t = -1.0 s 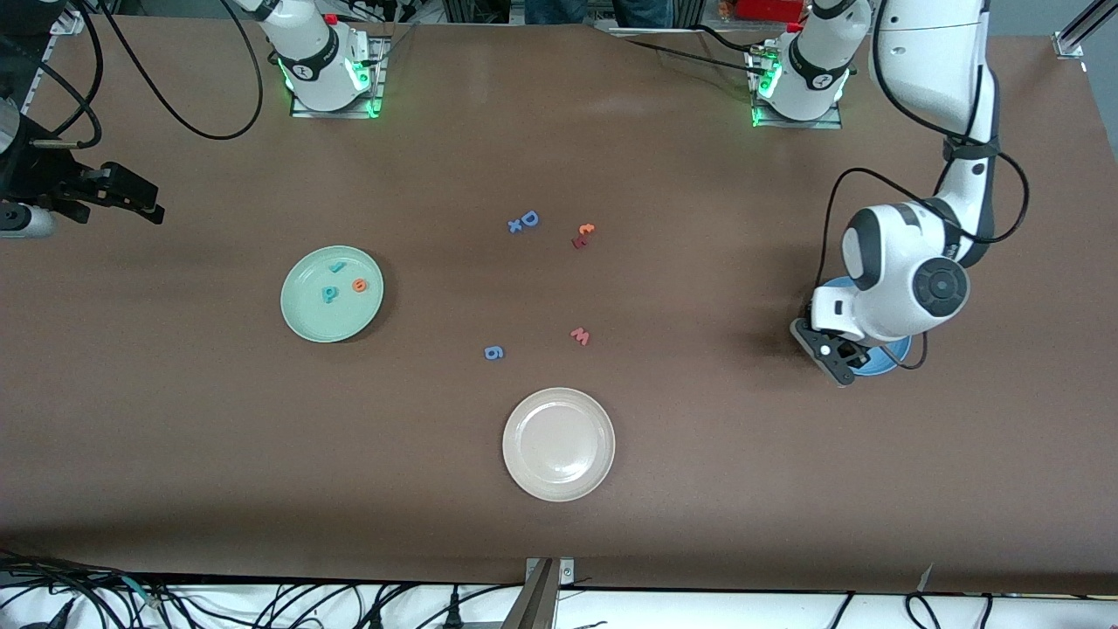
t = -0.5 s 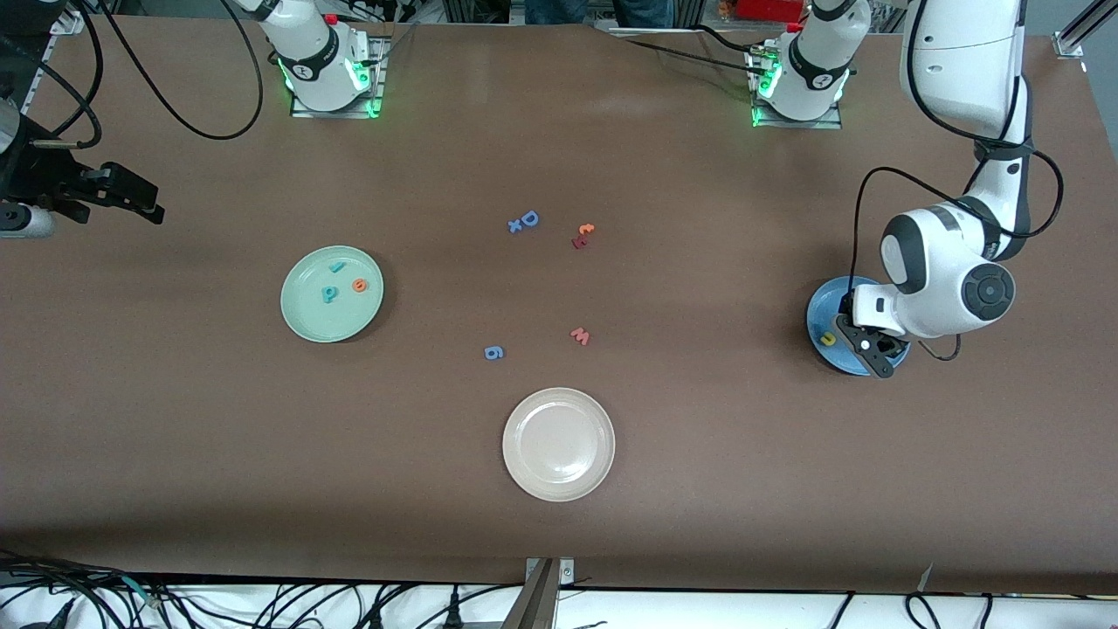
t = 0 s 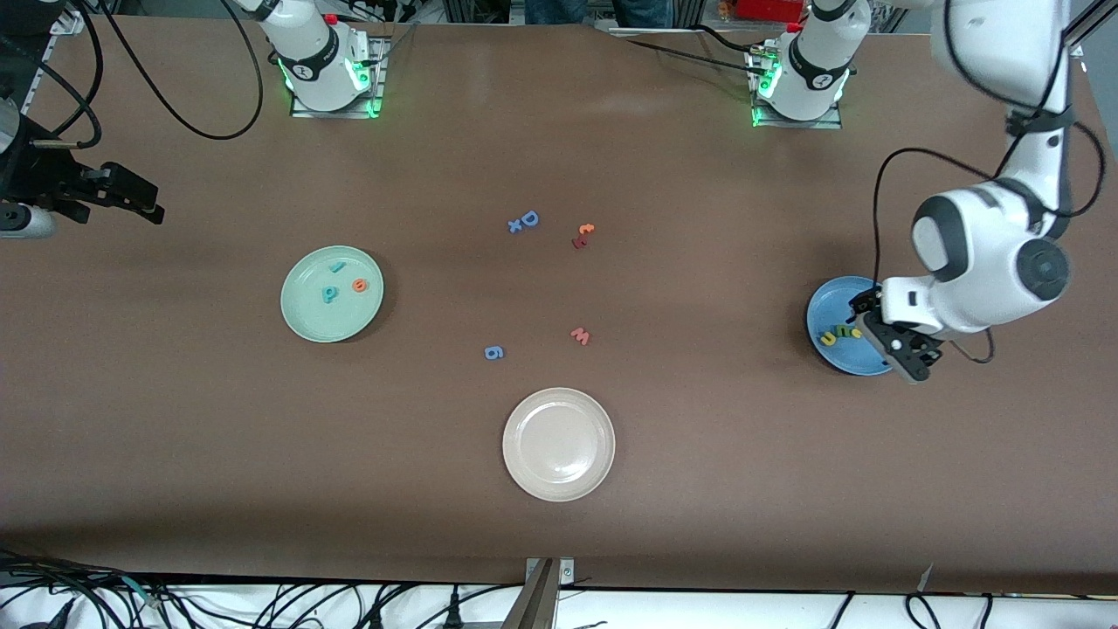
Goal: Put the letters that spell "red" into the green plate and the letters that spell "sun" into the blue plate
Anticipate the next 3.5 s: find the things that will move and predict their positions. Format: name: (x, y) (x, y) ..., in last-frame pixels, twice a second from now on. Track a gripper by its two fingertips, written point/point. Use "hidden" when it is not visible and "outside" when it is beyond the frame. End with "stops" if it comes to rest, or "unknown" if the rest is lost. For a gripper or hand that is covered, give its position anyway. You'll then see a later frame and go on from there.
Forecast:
robot's left gripper: (853, 321)/(887, 358) (885, 278)/(935, 311) (874, 257)/(933, 278) (931, 241)/(1000, 261) (918, 232)/(984, 252) (919, 235)/(986, 256) (937, 243)/(1008, 262) (937, 245)/(1008, 263)

